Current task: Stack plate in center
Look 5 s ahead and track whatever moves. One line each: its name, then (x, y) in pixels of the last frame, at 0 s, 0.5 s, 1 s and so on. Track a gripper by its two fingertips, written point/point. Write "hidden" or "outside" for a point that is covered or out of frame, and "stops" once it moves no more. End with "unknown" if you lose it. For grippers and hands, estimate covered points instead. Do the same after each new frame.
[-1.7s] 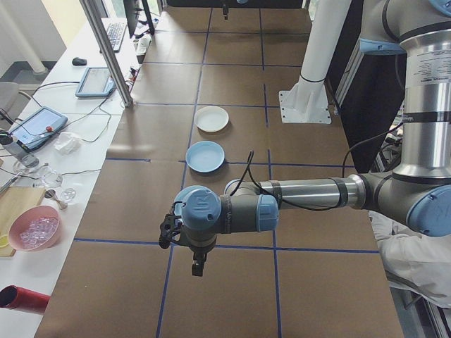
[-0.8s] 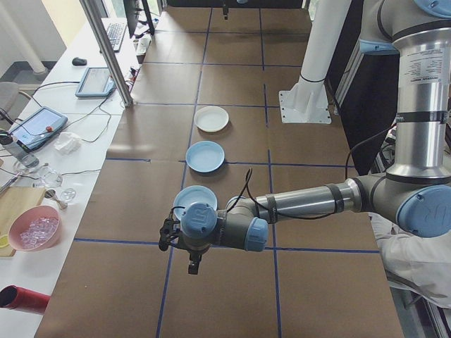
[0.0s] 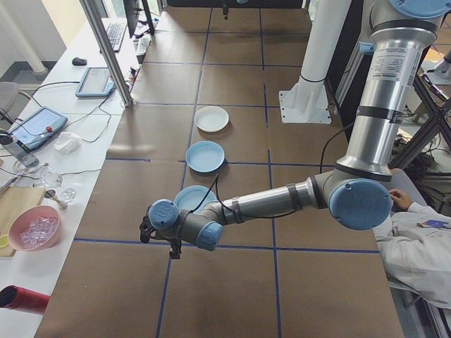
light blue plate: (195, 203) (195, 203) (195, 203) (195, 202) (195, 200) (197, 188) (200, 173) (202, 157) (203, 154) stops
left gripper: (174, 258)/(176, 254) (177, 249)/(179, 244) (180, 239)/(182, 234) (181, 235)/(183, 230) (182, 232)/(184, 229) (184, 218)/(186, 215) (186, 201)/(188, 198) (189, 184)/(190, 181) (191, 179)/(193, 175) (194, 173)/(195, 170) (195, 174)/(196, 170)

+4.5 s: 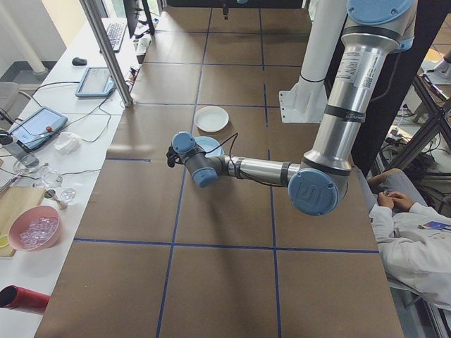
left gripper: (194, 173)/(195, 170) (195, 174)/(196, 170) (195, 174)/(197, 171) (195, 173)/(197, 169) (196, 168)/(198, 163) (200, 157)/(201, 152) (204, 145)/(205, 140) (207, 137)/(208, 132) (207, 137)/(208, 133) (206, 136)/(207, 134) (201, 136)/(202, 133)

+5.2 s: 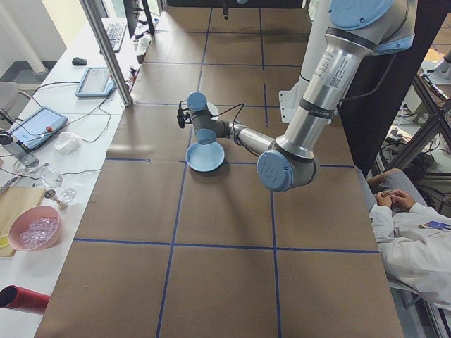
white plate: (203, 115) hidden hidden hidden (205, 153) stops
left gripper: (199, 135)/(200, 132) (192, 151)/(193, 149) (192, 159)/(193, 156) (193, 165)/(194, 162) (193, 169)/(195, 165) (193, 169)/(195, 165) (193, 170)/(195, 165) (182, 193)/(185, 189) (171, 224)/(174, 220) (171, 267)/(177, 264) (181, 266)/(186, 263)

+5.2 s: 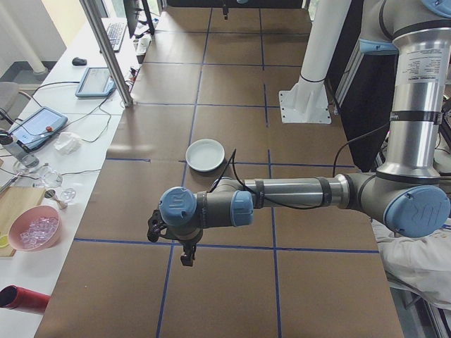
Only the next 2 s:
left gripper: (185, 265)/(190, 263) (185, 270)/(189, 267) (185, 273)/(189, 270) (185, 276)/(189, 272) (185, 277)/(189, 274)

